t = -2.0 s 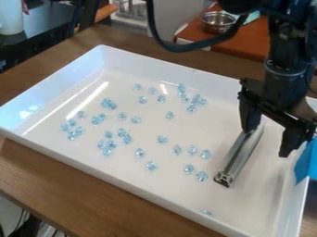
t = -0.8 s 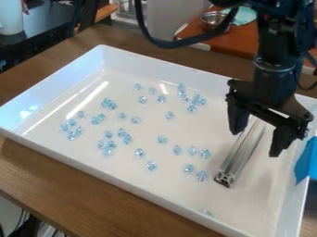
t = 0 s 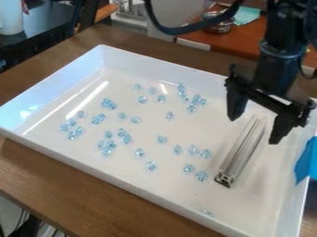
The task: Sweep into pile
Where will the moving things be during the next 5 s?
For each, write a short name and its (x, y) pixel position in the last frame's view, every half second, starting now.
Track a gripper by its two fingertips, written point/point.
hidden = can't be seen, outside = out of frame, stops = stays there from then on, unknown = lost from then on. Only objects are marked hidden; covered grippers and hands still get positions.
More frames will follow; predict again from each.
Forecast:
silver metal bar: (241, 151) (241, 151) (241, 151) (215, 145) (166, 136) (112, 114) (100, 105) (155, 96) (206, 110) (249, 159) (241, 178)
light blue crystal beads: (142, 126) (142, 126) (142, 126) (141, 126) (135, 124) (119, 122) (102, 120) (99, 120) stops
black robot gripper: (232, 120)/(272, 143) (221, 130)/(260, 152) (213, 136)/(253, 156) (203, 144)/(225, 155) (159, 135)/(177, 142) (104, 112)/(120, 119) (91, 104)/(108, 110) (144, 101)/(161, 104) (192, 116)/(213, 118) (236, 161)/(263, 163) (227, 179)/(256, 182)

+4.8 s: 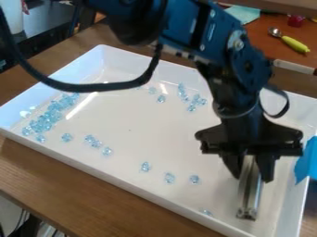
silver metal bar: (252, 177) (224, 178) (195, 175) (163, 166) (122, 147) (83, 129) (58, 114) (126, 118) (193, 121) (203, 115) (176, 104)
light blue crystal beads: (98, 120) (97, 120) (96, 120) (94, 119) (89, 118) (83, 116) (77, 114) (77, 114) (77, 114) (77, 114) (74, 113)
black robot gripper: (238, 179)/(267, 182) (211, 179)/(238, 182) (183, 175)/(208, 179) (153, 164)/(174, 169) (110, 144)/(130, 152) (70, 127)/(89, 136) (46, 115)/(63, 124) (112, 119)/(130, 127) (178, 123)/(198, 130) (189, 117)/(208, 122) (164, 106)/(182, 111)

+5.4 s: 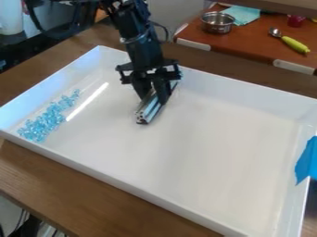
silver metal bar: (157, 99) (140, 92) (122, 90) (109, 88) (118, 83) (147, 82) (145, 81) (132, 84) (107, 93) (101, 97) (116, 96)
light blue crystal beads: (70, 112) (68, 110) (66, 109) (65, 109) (65, 109) (65, 109) (65, 109) (63, 110) (58, 112) (55, 113) (55, 113)
black robot gripper: (146, 101)/(163, 104) (133, 97)/(151, 95) (115, 97)/(134, 93) (102, 97)/(122, 90) (111, 93)/(131, 85) (140, 91)/(157, 81) (137, 89)/(153, 80) (125, 93)/(140, 83) (100, 102)/(116, 92) (94, 107)/(112, 97) (109, 108)/(128, 99)

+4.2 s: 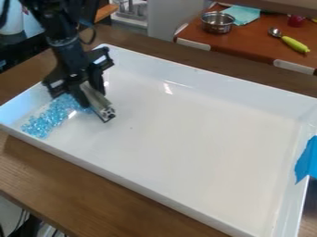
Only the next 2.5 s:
silver metal bar: (92, 97) (107, 97) (122, 96) (116, 95) (96, 92) (81, 90)
black robot gripper: (86, 107)/(103, 96) (100, 107)/(119, 98) (115, 108)/(134, 99) (108, 106)/(129, 98) (87, 102)/(108, 96) (70, 98)/(92, 94)

